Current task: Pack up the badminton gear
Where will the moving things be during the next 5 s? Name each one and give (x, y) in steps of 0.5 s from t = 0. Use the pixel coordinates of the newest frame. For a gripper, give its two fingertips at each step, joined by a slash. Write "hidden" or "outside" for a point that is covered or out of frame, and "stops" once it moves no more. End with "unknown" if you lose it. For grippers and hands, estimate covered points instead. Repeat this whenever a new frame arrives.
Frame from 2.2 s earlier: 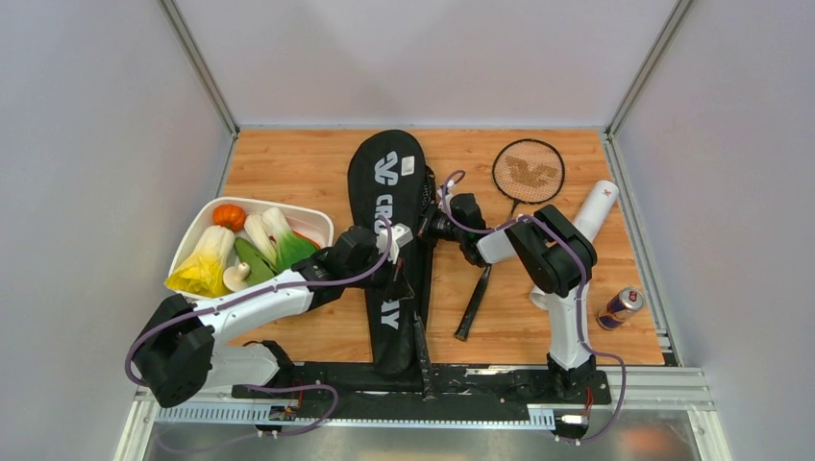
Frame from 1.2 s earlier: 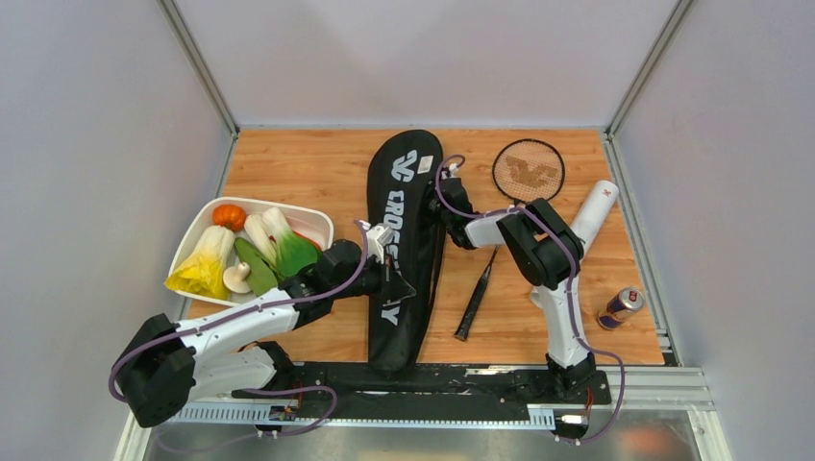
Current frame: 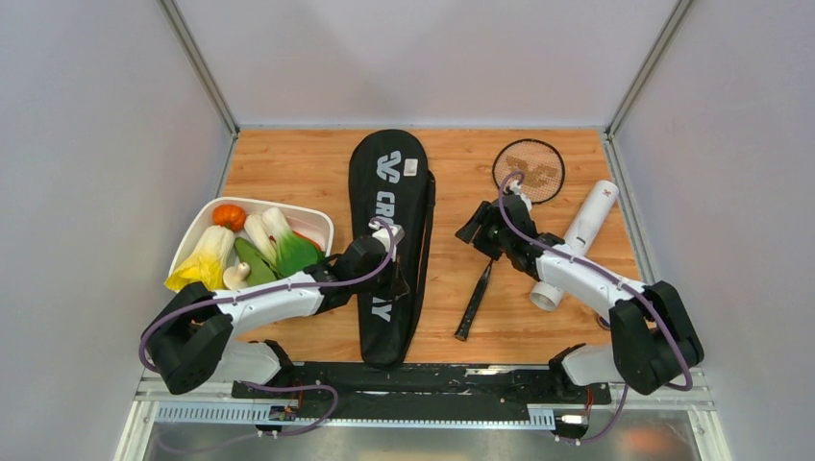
badminton racket with black frame: (502, 232) (502, 232) (501, 232) (499, 240) (486, 260) (461, 278) (439, 292) (417, 266) (415, 259) (414, 253) (413, 250)
robot's right gripper: (458, 234)/(474, 243) (485, 256)/(503, 268) (484, 254)/(500, 264) (491, 263)/(491, 263) (480, 282)/(480, 282) (465, 310)/(465, 310) (443, 320)/(443, 320) (420, 287)/(420, 287) (409, 268)/(410, 268) (414, 289)/(428, 290) (409, 300)/(423, 300)

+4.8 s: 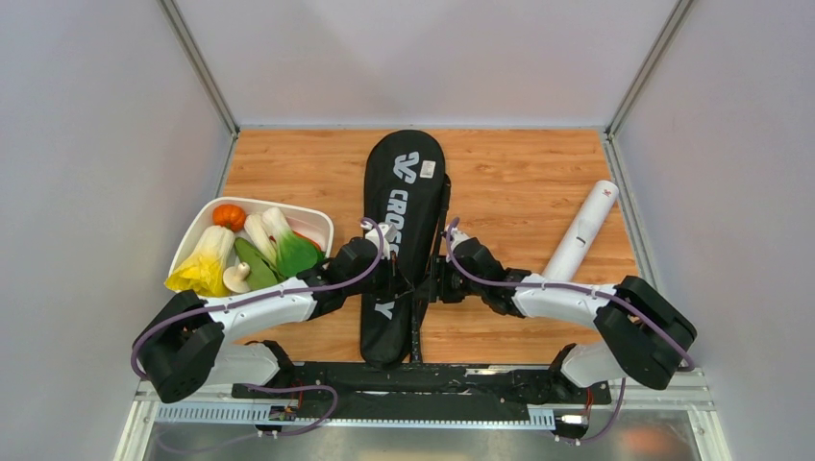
black Crossway racket bag: (402, 237) (402, 237) (399, 235) (407, 233) (410, 228) (415, 218) stops
badminton racket with black frame: (413, 250) (413, 250) (408, 243) (410, 238) (413, 234) (419, 225) (419, 225) (419, 225) (418, 222) hidden hidden
robot's left gripper: (412, 287)/(412, 287) (411, 288)/(411, 288) (410, 286)/(410, 286) (407, 280)/(407, 280) (397, 286)/(402, 286) (372, 303)/(389, 305) (373, 300)/(391, 304) (381, 301)/(381, 301) (384, 295)/(384, 295) (388, 299)/(388, 299) (389, 300)/(389, 300)
robot's right gripper: (413, 296)/(426, 296) (406, 302)/(415, 302) (404, 290)/(408, 291) (401, 284)/(405, 286) (401, 276)/(405, 278) (405, 268)/(409, 270) (404, 268)/(409, 270) (404, 267)/(408, 269) (399, 263)/(403, 266) (396, 263)/(399, 267) (392, 263)/(395, 266)

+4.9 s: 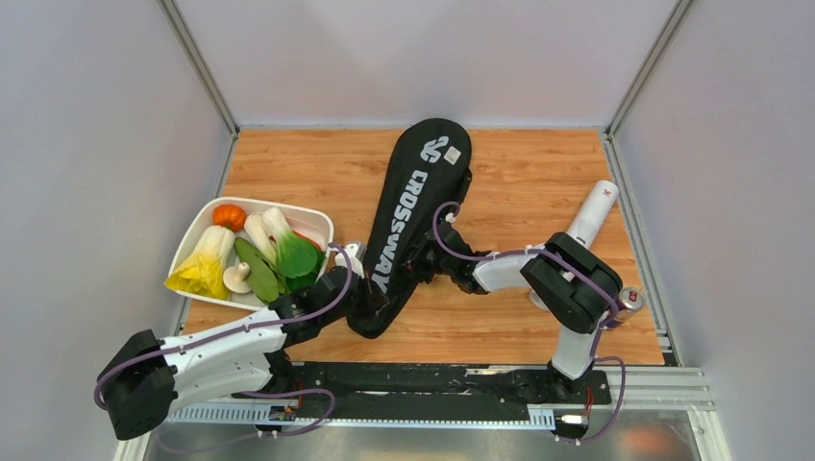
black Crossway racket bag: (416, 219) (416, 220) (415, 224) (415, 224) (415, 224) (415, 224) (415, 224) (414, 224) (418, 223) (438, 207) (418, 173)
robot's left gripper: (388, 300)/(388, 300) (389, 304)/(389, 304) (387, 309)/(389, 309) (386, 294)/(396, 295) (397, 292)/(403, 293) (398, 295)/(403, 296) (399, 295)/(404, 296) (402, 296)/(407, 296) (392, 259)/(408, 260) (327, 195)/(349, 190) (294, 175)/(312, 164)
robot's right gripper: (392, 263)/(396, 266) (397, 263)/(403, 269) (412, 244)/(433, 258) (422, 222)/(446, 236) (421, 224)/(444, 236) (428, 214)/(451, 227) (427, 211)/(449, 224) (428, 213)/(437, 218) (434, 203)/(434, 203) (432, 157)/(432, 157) (403, 145)/(403, 145)

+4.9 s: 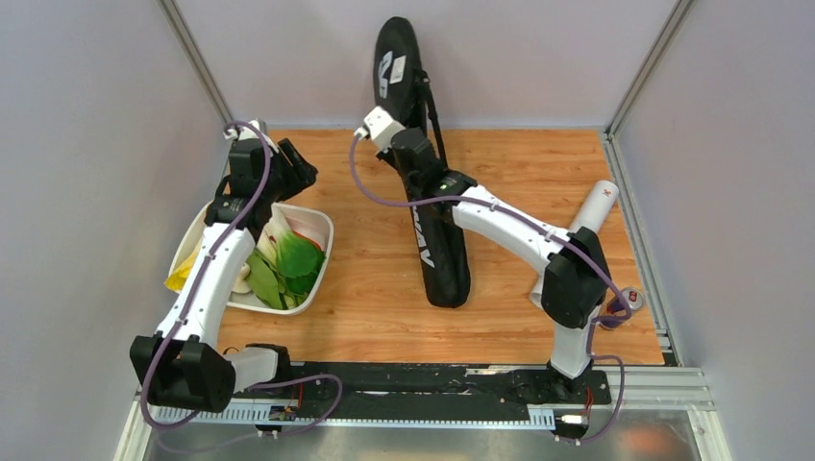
black Crossway racket bag: (422, 166) (394, 220) (383, 243) (390, 247) (401, 241) (409, 238) (410, 239) (407, 237) stops
robot's left gripper: (297, 180)/(315, 169) (282, 164)/(300, 150) (277, 159)/(296, 142) (279, 180)/(296, 164) (284, 197)/(302, 183) (298, 194)/(313, 180) (298, 185)/(312, 170) (307, 182)/(311, 178) (305, 177)/(305, 177) (300, 182)/(300, 182) (299, 184)/(299, 184)
robot's right gripper: (409, 142)/(409, 142) (378, 210)/(378, 210) (367, 235)/(367, 235) (378, 240)/(378, 240) (391, 228)/(391, 228) (393, 225)/(393, 225) (394, 228)/(394, 228) (391, 226)/(391, 226) (387, 217)/(394, 206) (375, 217)/(395, 205) (340, 224)/(355, 223)

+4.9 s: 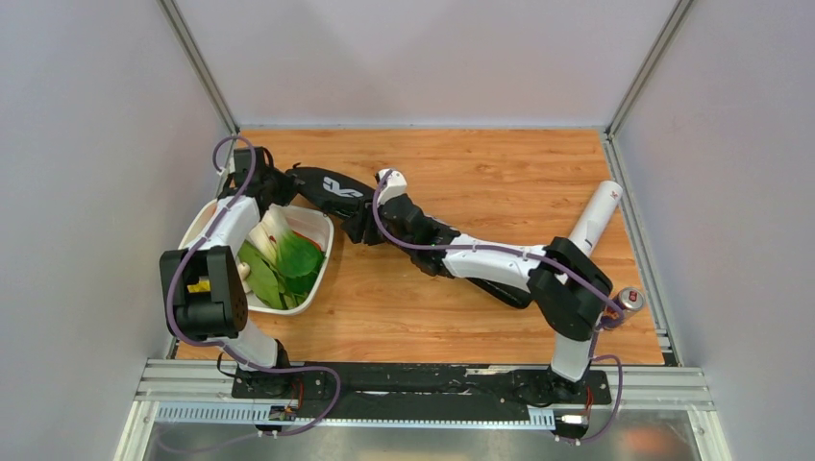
black Crossway racket bag: (410, 232) (405, 231) (402, 228) (402, 226) (402, 225) (395, 221) (383, 206) (372, 195) (367, 191) (363, 191) (382, 229)
robot's left gripper: (300, 185)/(300, 185) (296, 184)/(296, 184) (296, 184)/(296, 184) (296, 186)/(296, 186) (295, 188)/(295, 188) (278, 176)/(278, 176) (259, 159)/(259, 159) (245, 151)/(245, 151) (240, 147)/(240, 147) (249, 138)/(249, 138) (295, 138)/(295, 138)
robot's right gripper: (345, 223)/(358, 221) (326, 220)/(342, 218) (314, 216)/(330, 213) (315, 213)/(326, 211) (321, 209)/(321, 209) (353, 213)/(353, 213) (412, 228)/(412, 228) (484, 255)/(484, 255) (492, 251)/(492, 251) (482, 237)/(500, 238) (477, 229)/(496, 228)

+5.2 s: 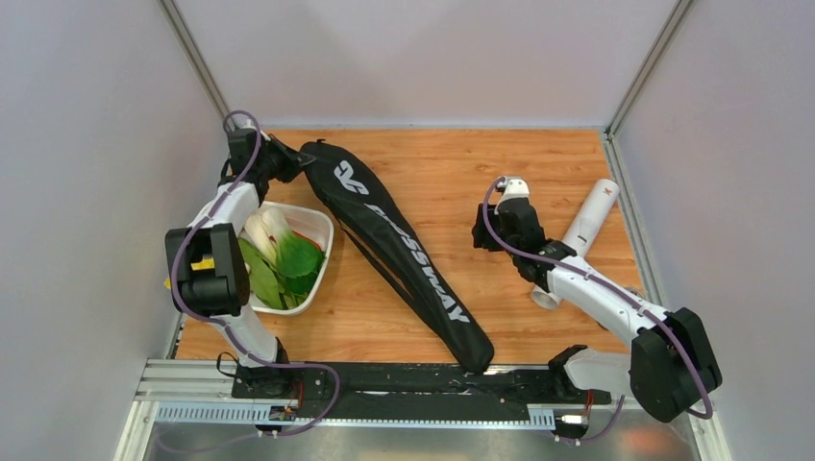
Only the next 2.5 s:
black Crossway racket bag: (391, 247) (397, 247) (400, 242) (414, 232) stops
robot's left gripper: (312, 158)/(312, 158) (325, 156)/(325, 156) (319, 152)/(329, 136) (301, 157)/(322, 140) (316, 172)/(342, 167) (328, 229)/(351, 240)
robot's right gripper: (473, 231)/(491, 230) (436, 258)/(452, 253) (409, 297)/(424, 289) (430, 286)/(448, 280) (429, 256)/(464, 246) (463, 247)/(498, 239)

